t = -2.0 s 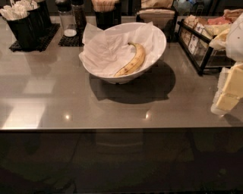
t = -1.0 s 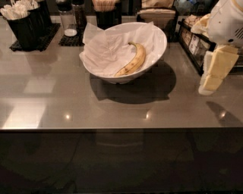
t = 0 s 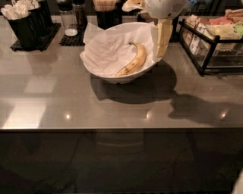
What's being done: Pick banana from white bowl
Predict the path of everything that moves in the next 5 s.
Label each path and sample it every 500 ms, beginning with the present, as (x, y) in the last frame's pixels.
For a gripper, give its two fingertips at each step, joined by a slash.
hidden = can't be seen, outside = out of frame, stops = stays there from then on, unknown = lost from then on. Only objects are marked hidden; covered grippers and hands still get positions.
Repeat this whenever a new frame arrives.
robot gripper: (156, 60)/(123, 9) (150, 61)/(120, 11) (143, 62)/(117, 14) (142, 61)/(124, 15) (138, 56)/(124, 20) (133, 54)/(123, 26) (129, 53)/(121, 30) (122, 61)/(113, 42) (118, 68)/(108, 50) (121, 69)/(110, 52) (123, 69)/(112, 52)

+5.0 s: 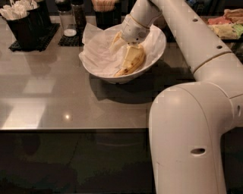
spotted yellow banana: (135, 62) (135, 62) (135, 62) (135, 62) (135, 62) (134, 62) (133, 61) (134, 57) (135, 53) (134, 50) (130, 48)
robot gripper: (123, 69)/(112, 52) (125, 71)/(114, 55) (128, 73)/(116, 57) (129, 74)/(118, 58) (128, 75)/(116, 60) (126, 75)/(116, 63) (125, 74)/(117, 67) (127, 68)/(120, 61) (129, 63)/(123, 54) (131, 57)/(126, 47) (133, 50)/(128, 40)

